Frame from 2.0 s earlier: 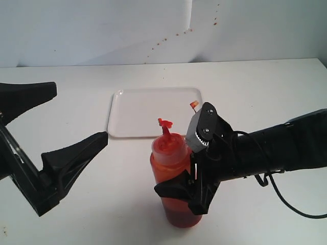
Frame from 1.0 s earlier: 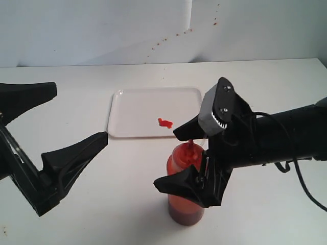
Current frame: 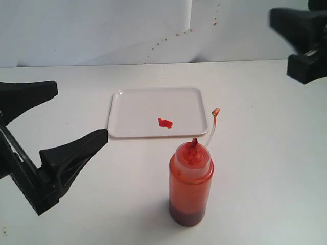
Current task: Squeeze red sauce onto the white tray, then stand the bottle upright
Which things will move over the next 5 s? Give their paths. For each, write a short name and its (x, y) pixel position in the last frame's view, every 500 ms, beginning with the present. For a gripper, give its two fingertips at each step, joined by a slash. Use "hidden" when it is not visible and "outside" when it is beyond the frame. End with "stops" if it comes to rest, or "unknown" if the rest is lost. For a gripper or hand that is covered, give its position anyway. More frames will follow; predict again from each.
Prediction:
robot's left gripper: (62, 87)/(109, 132) (87, 88)/(88, 89) (87, 91)/(88, 92) outside outside outside outside outside outside outside outside
robot's right gripper: (273, 15)/(303, 1) (321, 6)/(322, 6) (321, 6)/(322, 6) (322, 6)/(322, 6) (322, 6)/(322, 6) (322, 6)/(322, 6) (322, 6)/(322, 6) (322, 6)/(322, 6) (322, 6)/(322, 6) (322, 6)/(322, 6) outside

